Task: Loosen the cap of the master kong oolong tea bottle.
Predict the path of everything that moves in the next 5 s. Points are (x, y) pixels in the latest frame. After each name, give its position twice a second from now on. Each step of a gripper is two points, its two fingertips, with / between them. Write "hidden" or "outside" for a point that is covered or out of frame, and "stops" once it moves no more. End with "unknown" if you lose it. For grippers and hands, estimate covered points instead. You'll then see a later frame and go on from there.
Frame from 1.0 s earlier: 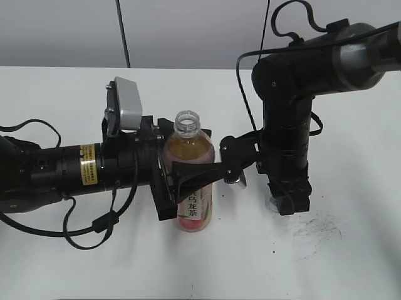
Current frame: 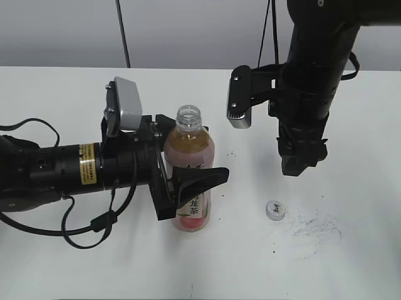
robot's left gripper: (214, 139)/(226, 169) (210, 119)/(225, 147) (202, 76)/(221, 104) (159, 44)/(184, 73) (13, 62)/(53, 64) outside outside stops
robot's right gripper: (292, 173)/(286, 142) (289, 172)/(289, 141) (290, 174)/(295, 145) (294, 177)/(304, 149) (316, 159)/(336, 132) (361, 94)/(395, 73) outside outside stops

